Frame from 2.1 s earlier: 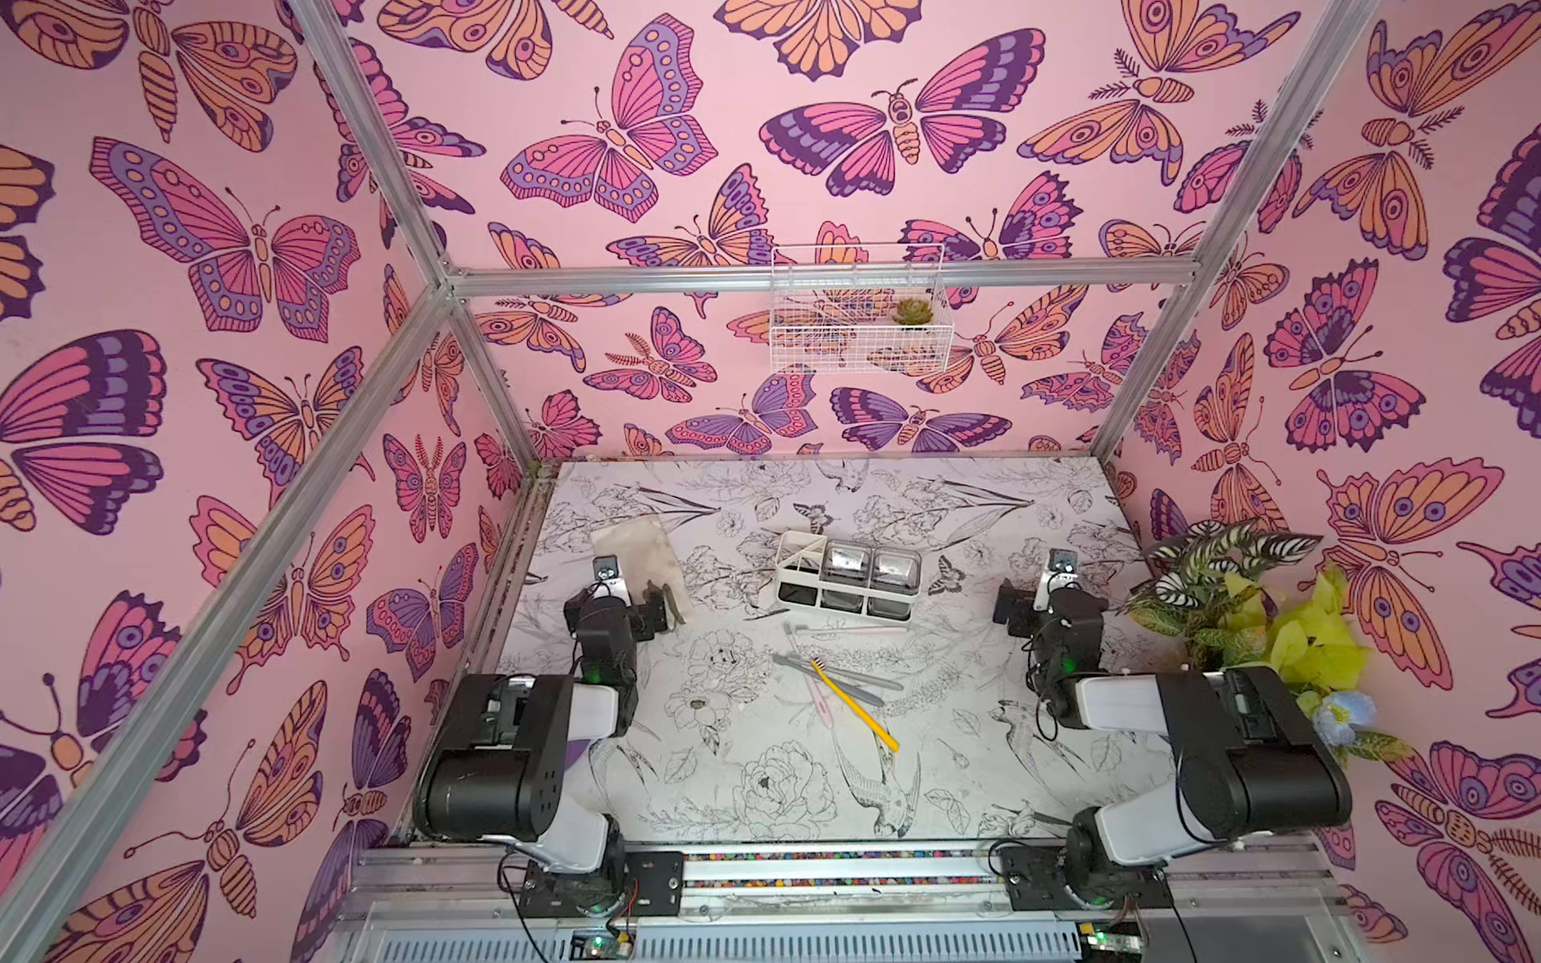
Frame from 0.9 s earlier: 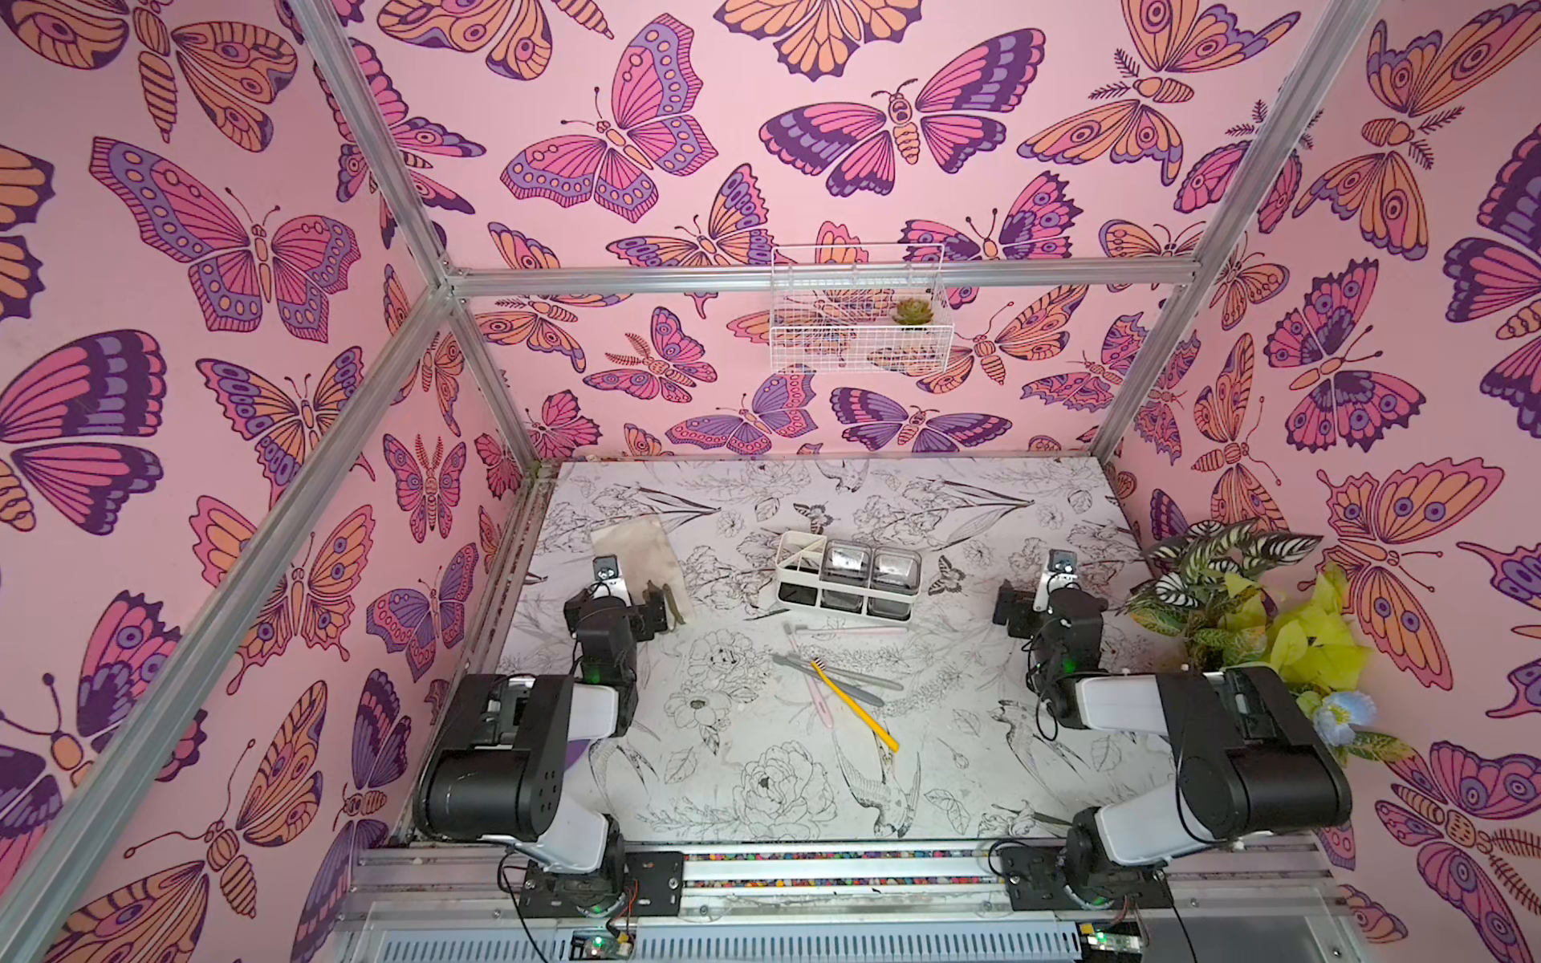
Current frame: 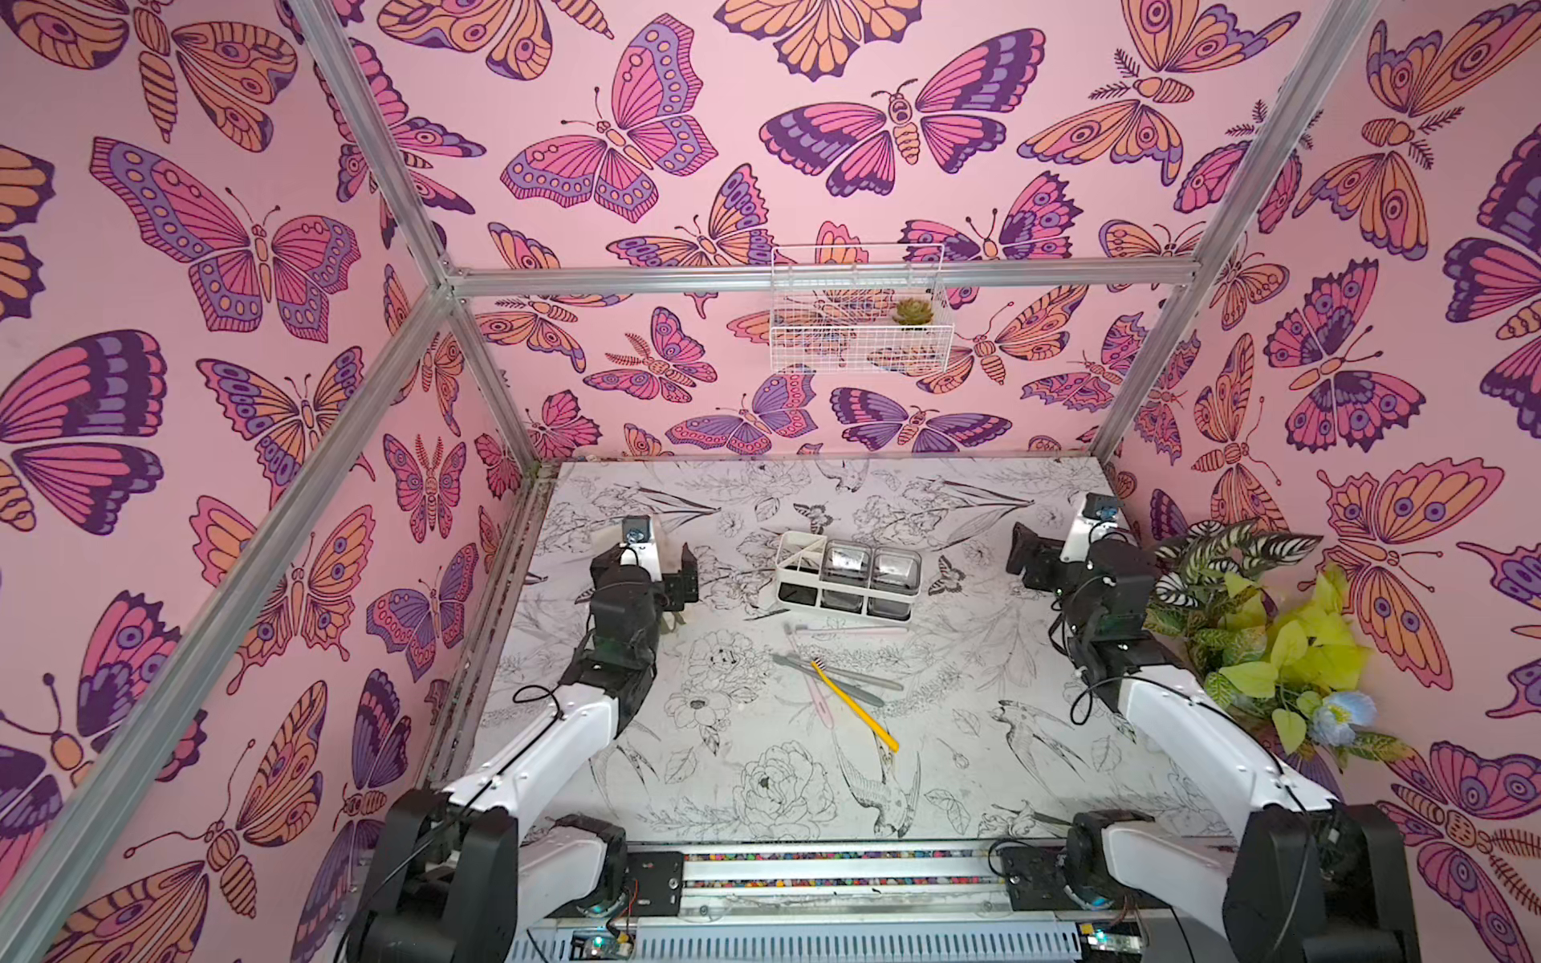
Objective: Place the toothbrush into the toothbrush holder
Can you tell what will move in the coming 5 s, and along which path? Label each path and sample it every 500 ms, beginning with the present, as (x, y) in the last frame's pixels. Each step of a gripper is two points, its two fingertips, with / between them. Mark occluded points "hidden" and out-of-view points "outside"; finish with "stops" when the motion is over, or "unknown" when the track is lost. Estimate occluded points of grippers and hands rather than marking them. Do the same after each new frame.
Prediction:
yellow toothbrush: (857, 708) (857, 708) (857, 708) (857, 708) (859, 707) (861, 706) (862, 703) (860, 691) (874, 681) (845, 669) (833, 657)
left gripper: (614, 547)/(686, 544) (665, 590)/(734, 590) (678, 604)/(744, 604) (691, 619)/(754, 619) (682, 618)/(746, 618) (674, 617)/(738, 617) (668, 617)/(733, 617) (673, 620)/(736, 620) (708, 616)/(763, 626) (778, 616)/(821, 640) (785, 619)/(828, 640)
right gripper: (1016, 525)/(1088, 530) (929, 609)/(992, 609) (896, 645)/(946, 640) (862, 681)/(901, 672) (860, 695)/(893, 686) (859, 709)/(885, 701) (858, 719)/(878, 712) (863, 714)/(875, 711) (881, 705)/(889, 703) (852, 698)/(862, 696) (843, 691)/(852, 689)

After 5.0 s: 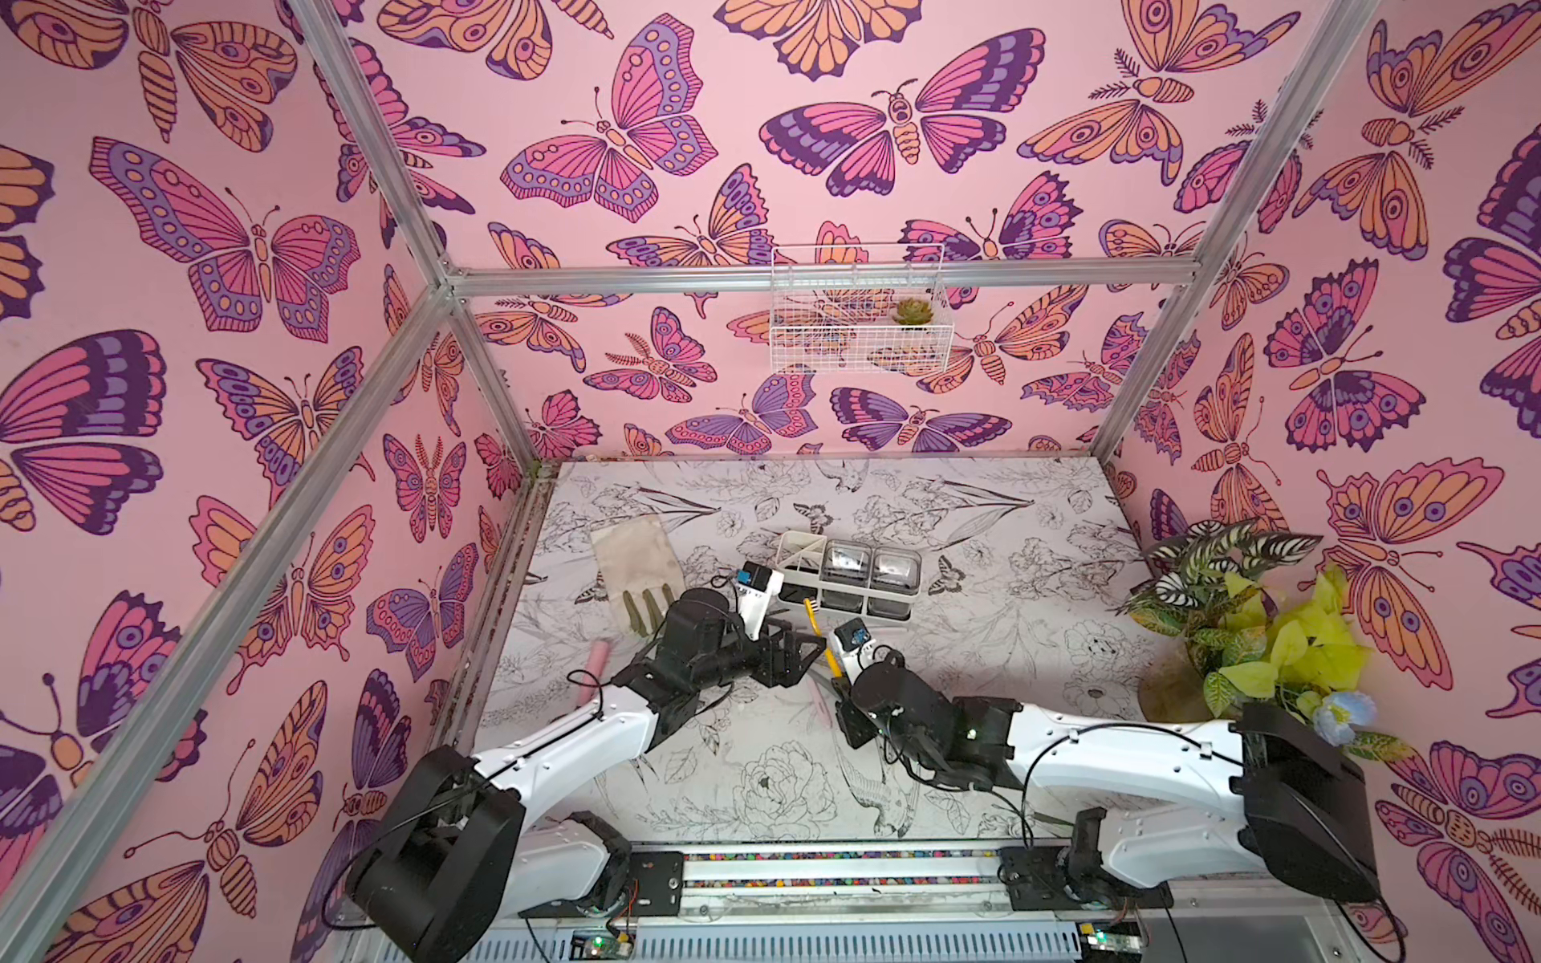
yellow toothbrush: (833, 657) (825, 662) (824, 666) (823, 664) (821, 664) (820, 662) (816, 662) (806, 668) (795, 665) (783, 662) (774, 637)
left gripper: (785, 619)/(828, 640) (791, 622)/(823, 640) (800, 627)/(819, 638) (809, 631)/(816, 636) (809, 631)/(814, 636) (806, 630)/(813, 635) (801, 629)/(809, 633) (794, 632)/(803, 635) (784, 631)/(794, 634) (773, 626)/(783, 629) (764, 604)/(774, 607)
right gripper: (843, 691)/(852, 689) (834, 698)/(844, 696) (829, 702)/(839, 700) (828, 701)/(837, 698) (825, 701)/(836, 698) (822, 701)/(839, 694) (816, 700)/(846, 688) (812, 686)/(859, 680) (823, 690)/(881, 681) (875, 656)/(943, 653) (986, 590)/(1057, 597)

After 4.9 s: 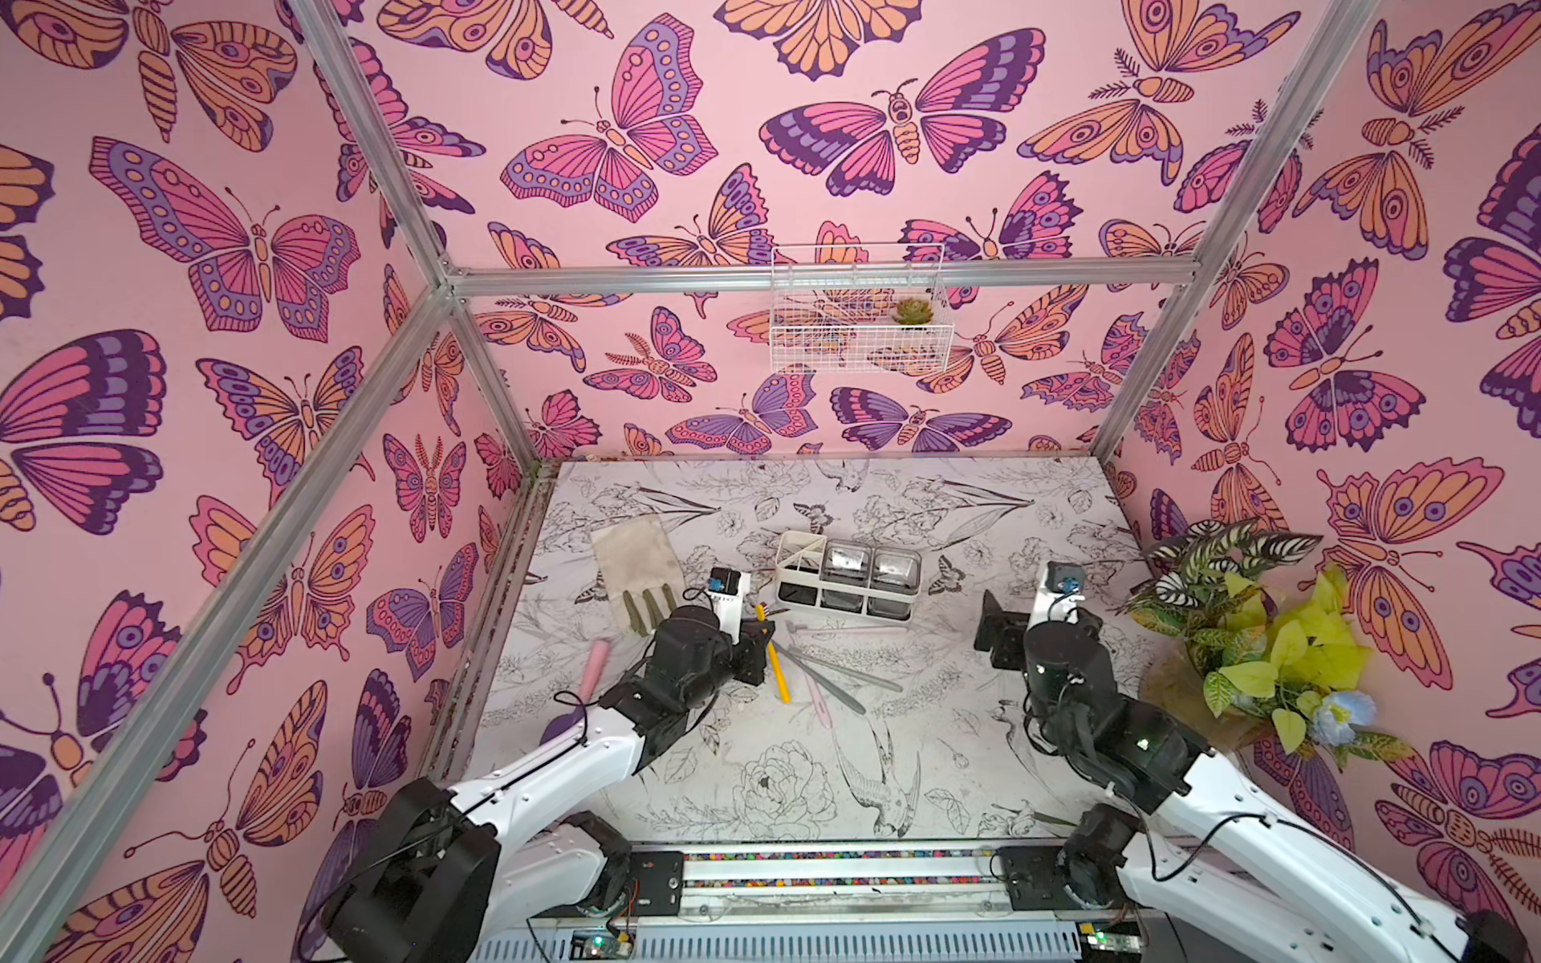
yellow toothbrush: (773, 652) (778, 575) (786, 546) (794, 523) (799, 522) (801, 526) (804, 530) stops
left gripper: (763, 619)/(773, 621) (768, 547)/(778, 549) (778, 519)/(788, 521) (789, 498)/(798, 501) (797, 502)/(807, 505) (802, 509)/(812, 511) (807, 515)/(816, 518) (799, 527)/(809, 530) stops
right gripper: (985, 592)/(1057, 599) (990, 583)/(1055, 585) (1000, 562)/(1055, 566) (997, 570)/(1049, 574) (989, 579)/(1043, 582) (981, 577)/(1036, 581) stops

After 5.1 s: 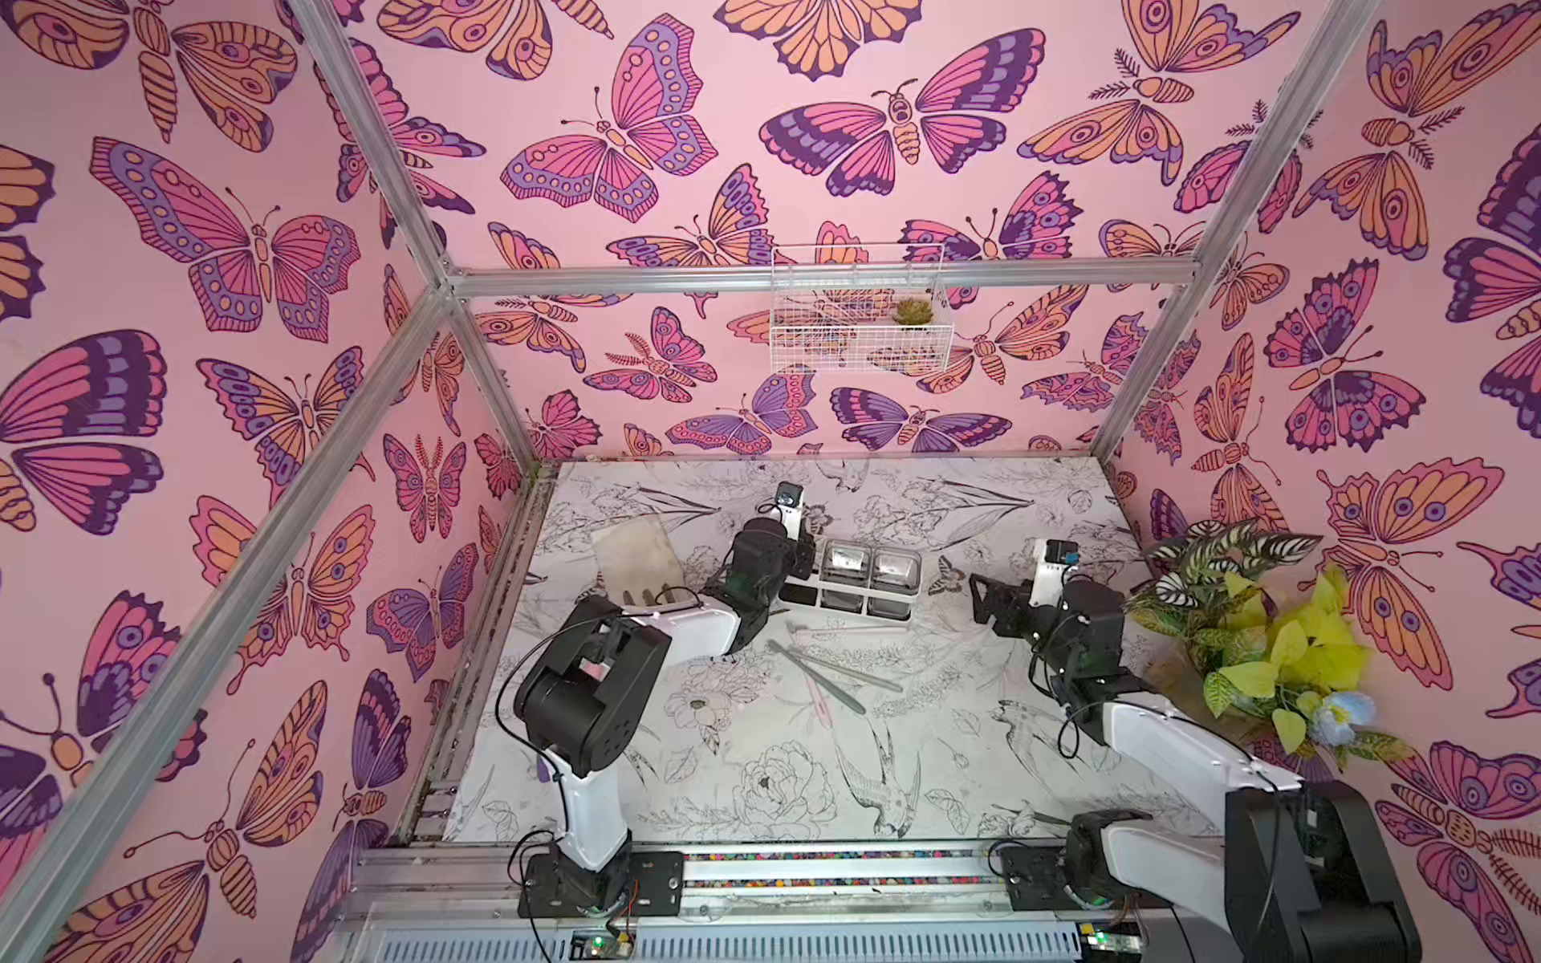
left gripper: (797, 532)/(811, 534) (781, 530)/(816, 536) (769, 525)/(814, 532) (766, 520)/(814, 527) (756, 508)/(811, 515) (732, 539)/(792, 547) (724, 596)/(783, 603) (712, 610)/(770, 613) stops
right gripper: (970, 575)/(1026, 580) (970, 575)/(1026, 580) (970, 575)/(1026, 580) (970, 575)/(1026, 580) (970, 575)/(1026, 580) (937, 580)/(994, 575) (904, 637)/(958, 621) (875, 675)/(922, 654) (854, 677)/(897, 657) (839, 670)/(879, 651) (847, 673)/(880, 659)

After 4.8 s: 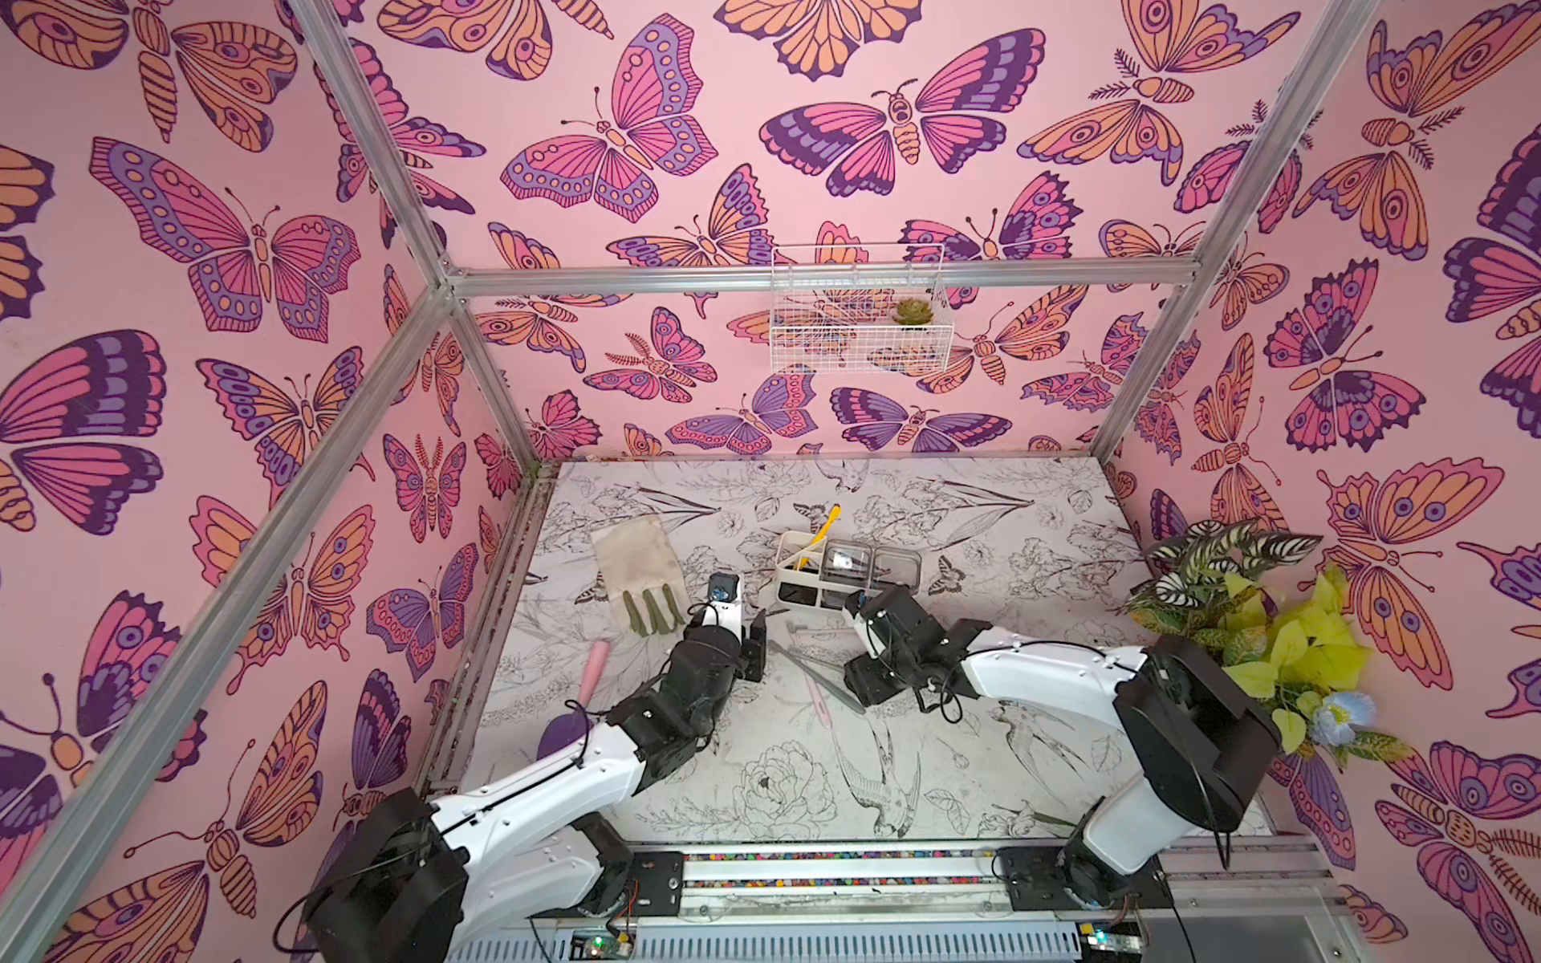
left gripper: (708, 612)/(766, 614) (713, 614)/(768, 619) (715, 614)/(770, 619) (717, 614)/(772, 619) (719, 614)/(774, 619) (721, 613)/(777, 617) (725, 613)/(781, 618) (732, 612)/(787, 620) (766, 616)/(815, 631) (806, 622)/(847, 644) (811, 624)/(850, 644)
right gripper: (845, 674)/(881, 657) (850, 672)/(879, 662) (855, 674)/(872, 667) (856, 672)/(870, 667) (857, 670)/(868, 667) (857, 669)/(867, 667) (862, 677)/(871, 674) (872, 687)/(881, 685) stops

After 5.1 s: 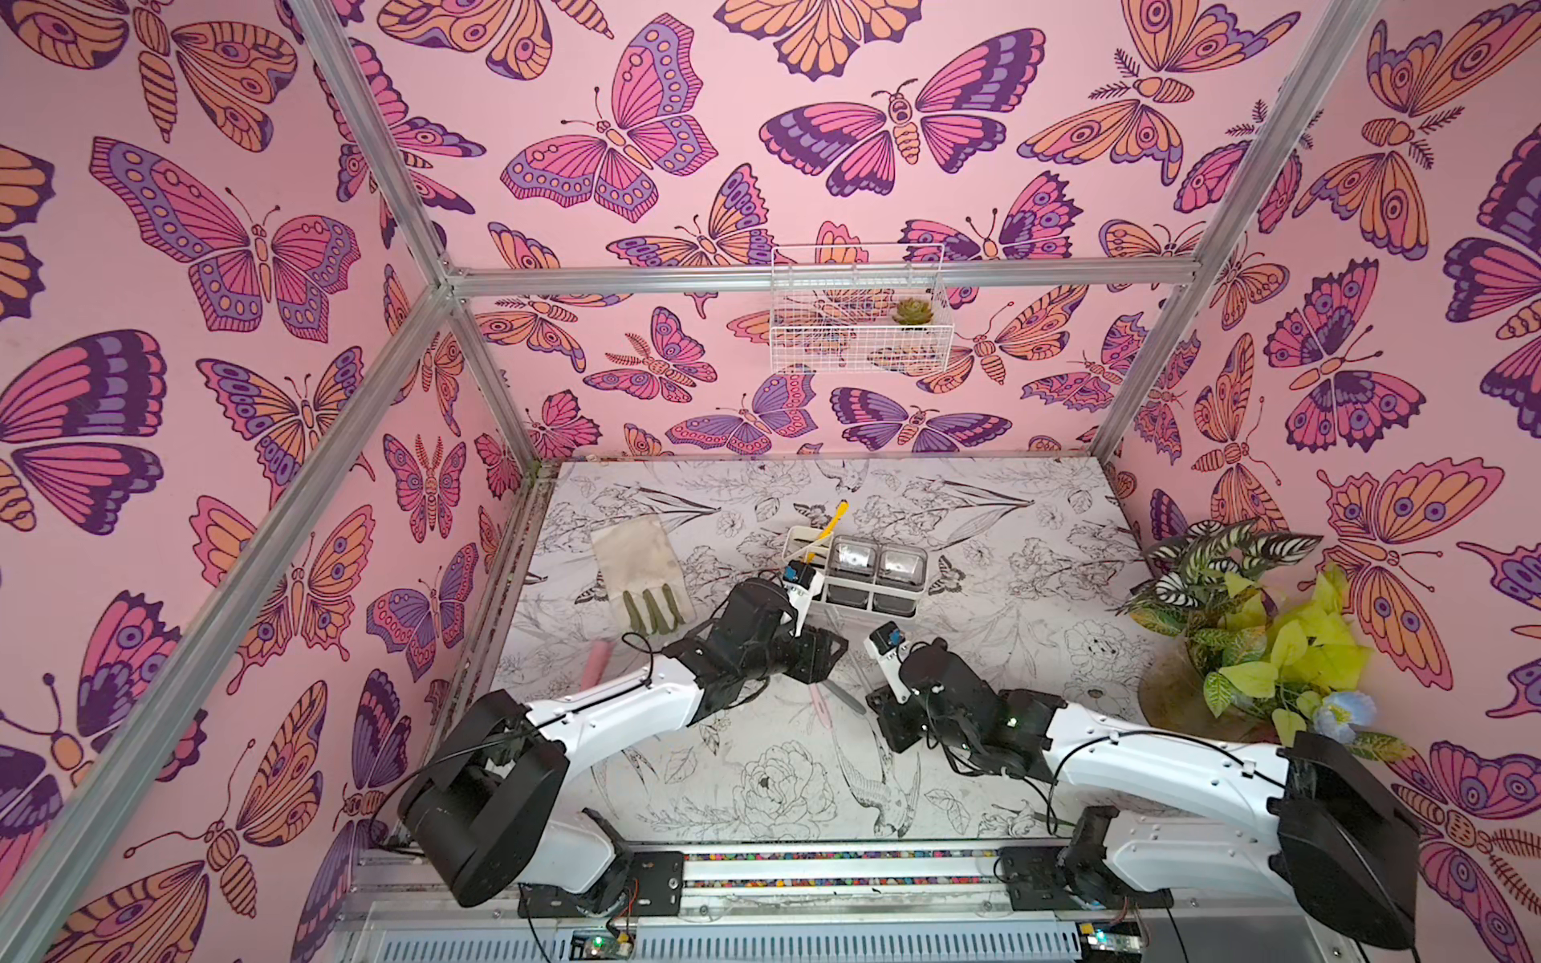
pale green toothbrush: (867, 674) (861, 675) (855, 677) (843, 668) (835, 665) (831, 664) (827, 663) (824, 662) (822, 644) (813, 628) (800, 616)
left gripper: (811, 624)/(850, 643) (817, 625)/(849, 640) (828, 631)/(845, 640) (830, 633)/(839, 638) (825, 633)/(832, 638) (822, 632)/(829, 637) (821, 630)/(828, 635) (819, 629)/(826, 633) (822, 614)/(831, 619) (821, 584)/(830, 588) (816, 545)/(825, 548)
right gripper: (872, 698)/(881, 696) (865, 699)/(875, 696) (860, 701)/(869, 698) (850, 695)/(859, 692) (842, 693)/(855, 689) (849, 687)/(873, 681) (859, 679)/(897, 673) (870, 671)/(920, 664) (904, 631)/(965, 628) (918, 623)/(983, 625) (916, 642)/(979, 646)

